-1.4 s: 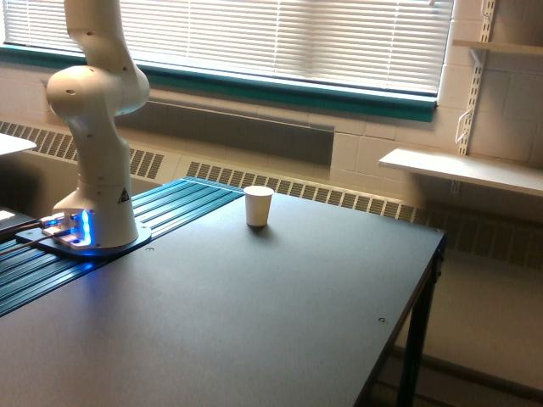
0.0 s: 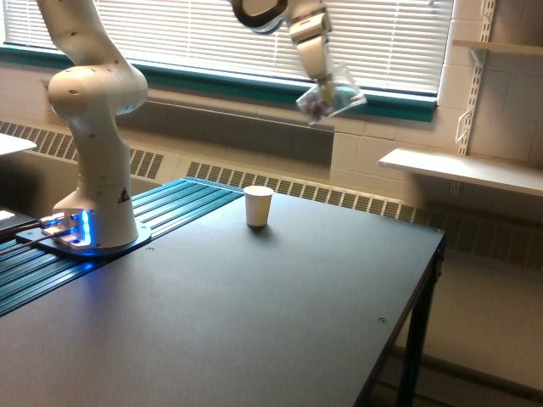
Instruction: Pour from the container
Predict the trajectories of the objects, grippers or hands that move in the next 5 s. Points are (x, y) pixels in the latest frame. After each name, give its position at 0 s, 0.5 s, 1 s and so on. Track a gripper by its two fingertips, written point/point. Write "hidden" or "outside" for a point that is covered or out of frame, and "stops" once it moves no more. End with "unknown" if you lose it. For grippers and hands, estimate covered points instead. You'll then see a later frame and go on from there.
clear plastic container: (331, 97) (288, 122) (251, 140) (230, 151) (224, 164) (226, 170) (231, 168) (234, 167) (240, 167) stops
small colorful beads: (316, 109) (275, 130) (239, 146) (219, 155) (213, 167) (218, 172) (224, 171) (228, 171) (235, 172) hidden hidden
gripper: (330, 98)/(330, 97) (286, 128)/(286, 128) (254, 140)/(254, 139) (233, 148)/(233, 147) (225, 166)/(225, 165) (229, 170)/(229, 169) (233, 166)/(234, 165) (235, 166)/(235, 164) (242, 166)/(243, 165) stops

